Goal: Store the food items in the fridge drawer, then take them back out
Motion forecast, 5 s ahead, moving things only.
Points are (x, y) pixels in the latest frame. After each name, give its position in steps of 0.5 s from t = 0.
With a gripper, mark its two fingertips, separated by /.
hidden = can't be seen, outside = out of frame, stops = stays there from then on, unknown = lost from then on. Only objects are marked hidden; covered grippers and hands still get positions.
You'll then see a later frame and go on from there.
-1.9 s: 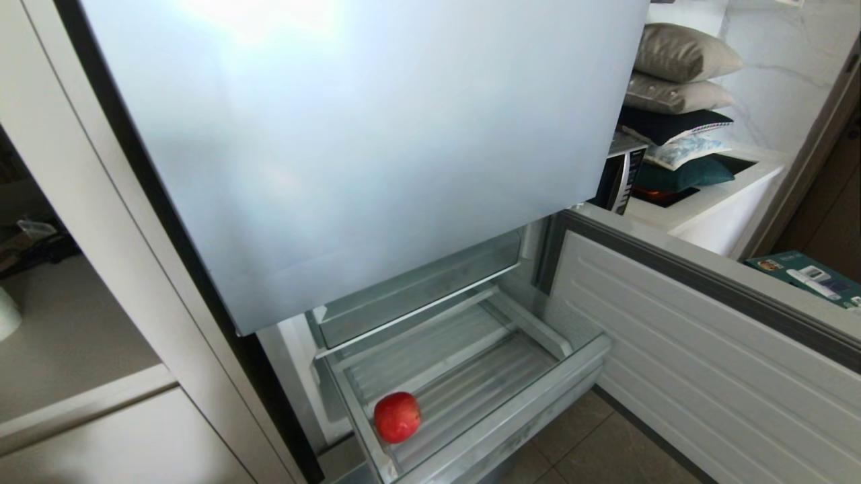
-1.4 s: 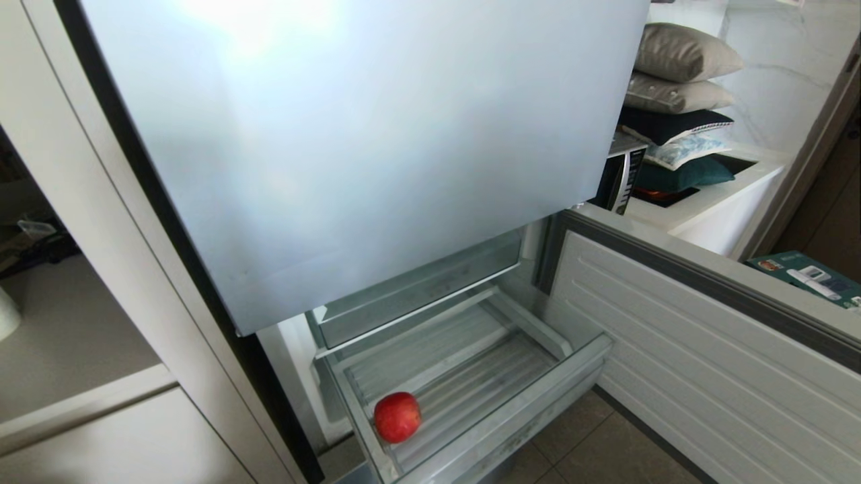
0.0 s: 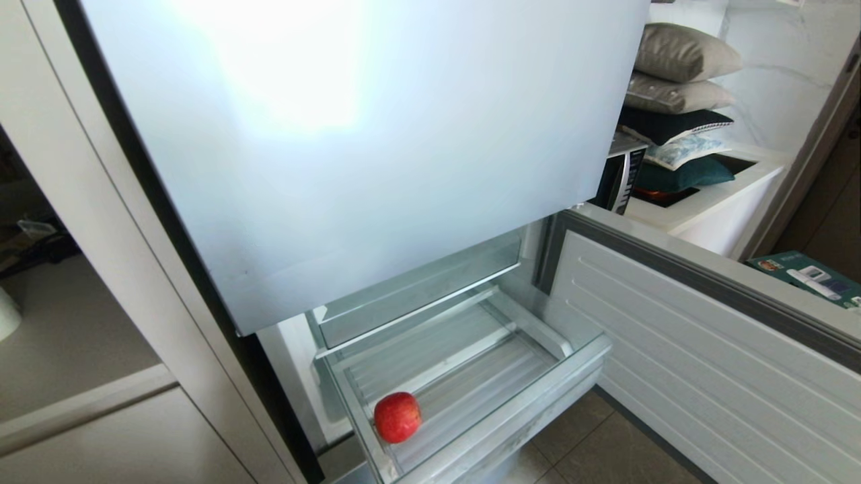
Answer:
red apple: (397, 417) (413, 415) (429, 414) (474, 419) (578, 436) (607, 441) stops
clear plastic fridge drawer: (463, 390) (480, 392) (498, 394) (549, 401) (668, 420) (701, 425) stops
right gripper: outside outside outside outside outside outside outside (767, 467)/(781, 457) (698, 464)/(720, 444) (652, 464)/(678, 441) (620, 455)/(650, 432)

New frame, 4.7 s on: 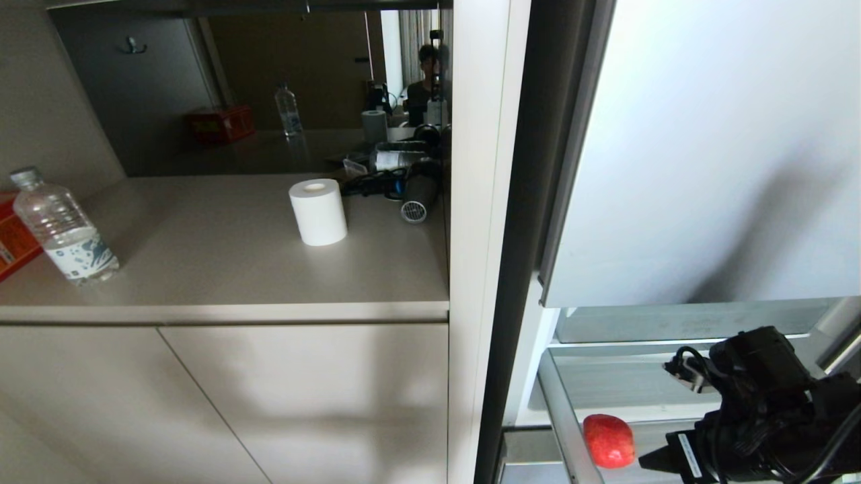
red apple: (608, 441) (608, 441) (608, 441) (608, 441) (607, 440) (610, 440) (612, 441) (620, 442) (643, 442) (683, 441) (765, 433)
right gripper: (638, 461)/(667, 438) (611, 452)/(641, 429) (589, 442)/(619, 422) (583, 436)/(610, 418) (581, 433)/(607, 417) (582, 435)/(606, 419) (584, 438)/(603, 425) (589, 442)/(608, 429) (609, 444)/(627, 429) (645, 445)/(661, 429) (718, 436)/(733, 418)

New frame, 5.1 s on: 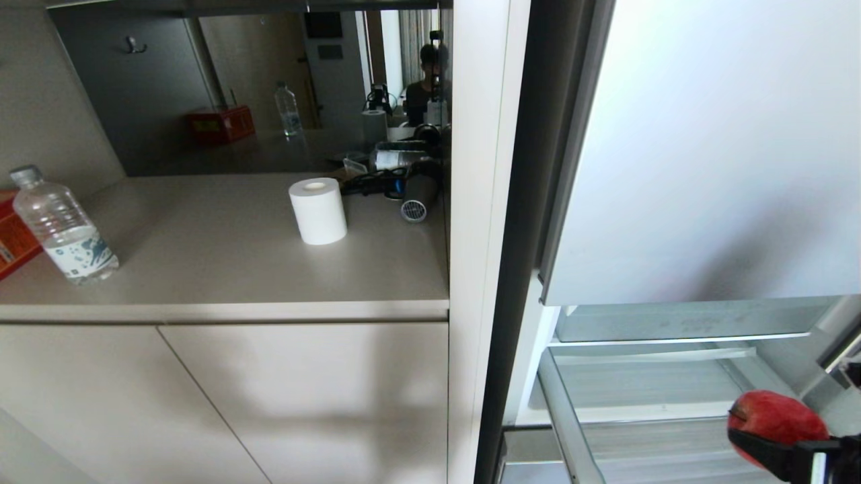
clear plastic fridge drawer: (702, 425) (702, 425) (702, 425) (700, 424) (655, 416) (548, 404) (435, 402) (322, 399) stops

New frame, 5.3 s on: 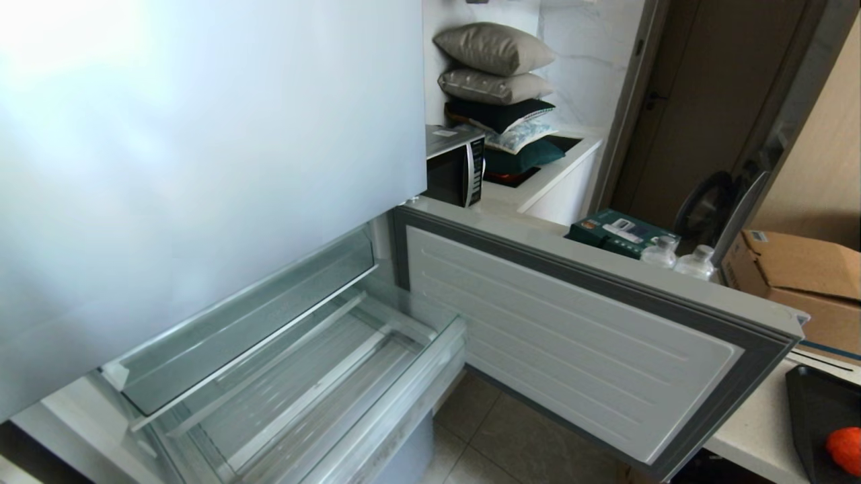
clear plastic fridge drawer: (319, 399) (319, 399) (319, 399) (319, 399) (319, 399) (319, 399) (319, 399) (319, 399) (319, 399) (316, 400) (389, 396)

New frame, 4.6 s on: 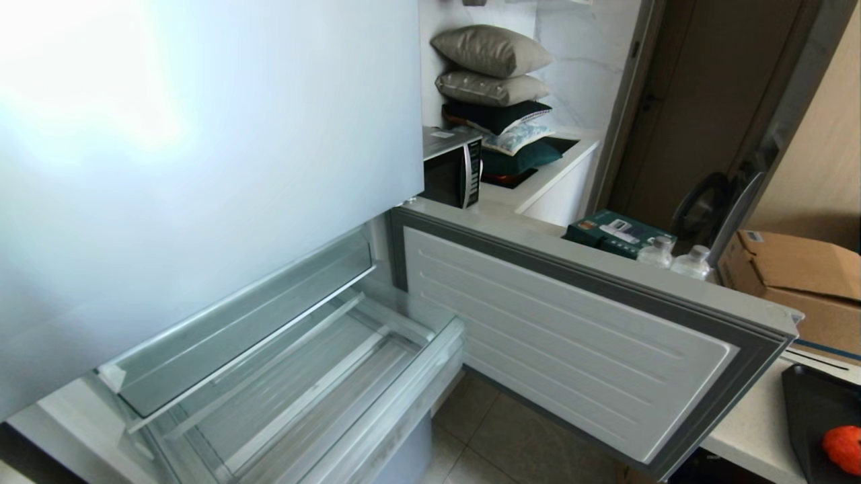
clear plastic fridge drawer: (315, 401) (408, 395) (517, 396) (626, 412) (666, 420) (687, 425) (687, 425) (687, 423) (679, 413) (670, 396) (663, 381)
right gripper: outside outside outside outside outside outside outside outside (766, 454)/(768, 449) (739, 426)/(742, 421) (703, 389)/(706, 385)

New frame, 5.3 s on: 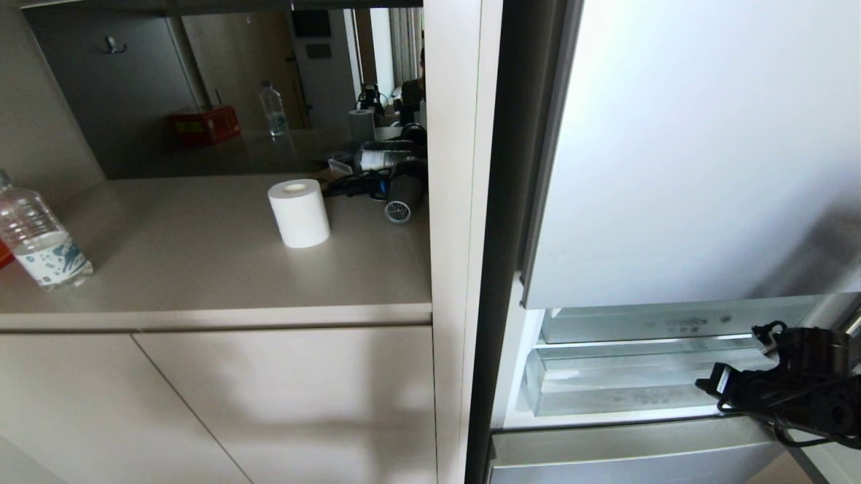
clear plastic fridge drawer: (659, 376) (658, 375) (652, 371) (652, 371) (652, 371) (652, 371) (652, 371) (622, 362) (535, 348) (415, 341) (347, 352)
right gripper: (696, 384)/(698, 380) (697, 402)/(701, 398) (689, 385)/(691, 381) (716, 405)/(721, 400) (772, 434)/(776, 429) outside outside outside outside outside outside

